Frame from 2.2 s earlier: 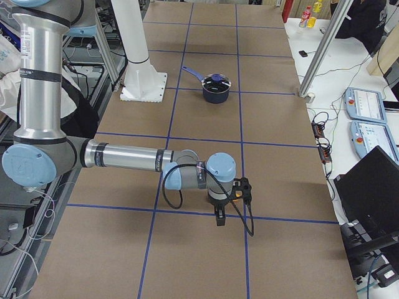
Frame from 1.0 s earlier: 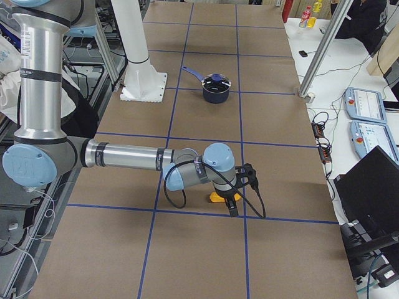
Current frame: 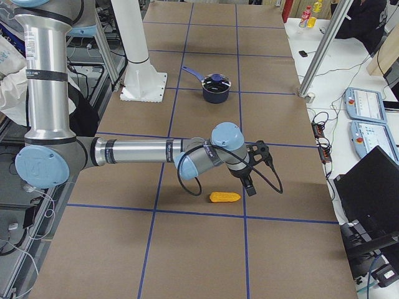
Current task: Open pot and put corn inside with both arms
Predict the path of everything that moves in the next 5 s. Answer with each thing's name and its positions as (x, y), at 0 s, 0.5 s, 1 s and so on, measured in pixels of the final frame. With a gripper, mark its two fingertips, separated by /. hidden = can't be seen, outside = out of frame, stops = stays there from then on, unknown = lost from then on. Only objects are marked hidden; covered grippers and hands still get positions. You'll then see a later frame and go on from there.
glass lid with blue knob: (216, 82) (216, 82) (216, 82) (216, 82) (216, 82) (216, 82) (216, 82) (216, 82) (215, 79) (214, 75) (212, 68)
robot's left gripper: outside (232, 0)/(227, 3) (232, 18)/(229, 21) (227, 36)/(225, 41) (219, 56)/(219, 63) (219, 68)/(220, 76) (217, 72)/(218, 81) (216, 74)/(217, 82) (217, 76)/(218, 84) (217, 76)/(218, 82) (213, 61)/(212, 67)

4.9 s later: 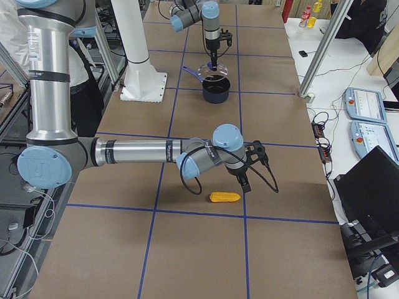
glass lid with blue knob: (213, 71) (211, 54) (212, 45) (213, 37) (214, 29) (214, 31) (214, 33) stops
robot's left gripper: (214, 65)/(214, 71) (215, 42)/(212, 47) (218, 22)/(215, 27) (217, 18)/(213, 23) (216, 28)/(212, 31) (215, 31)/(211, 34) (215, 32)/(211, 35) (217, 33)/(213, 36) (220, 30)/(215, 35) (227, 14)/(223, 19) (224, 1)/(223, 6)

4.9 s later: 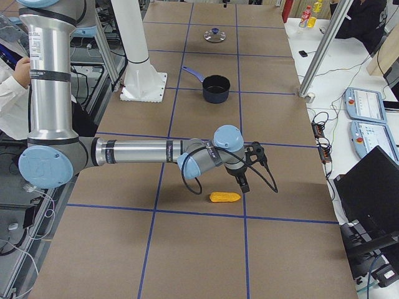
yellow corn cob: (225, 197) (225, 197) (225, 197) (225, 196) (225, 194) (228, 180) (233, 144) (230, 112) (219, 88) (215, 84) (214, 84)
robot's right gripper: (236, 170)/(244, 189) (228, 180)/(233, 200) (222, 186)/(225, 204) (221, 187)/(225, 204) (222, 191)/(225, 203) (228, 183)/(230, 190) (240, 147)/(242, 153) (229, 108)/(229, 113) (217, 86)/(217, 91) (213, 81)/(212, 86) (216, 78)/(213, 88)

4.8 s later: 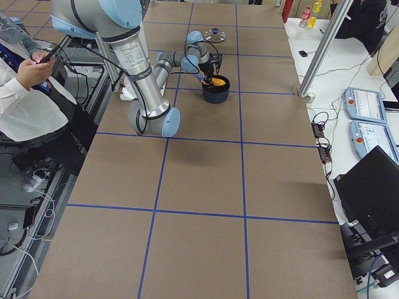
yellow corn cob: (214, 82) (215, 86) (216, 90) stops
robot's right gripper: (214, 81)/(212, 87) (220, 79)/(217, 90) (237, 89)/(236, 100) (252, 117)/(258, 130) (249, 152)/(258, 168) (230, 179)/(235, 199) (225, 184)/(229, 204) stops

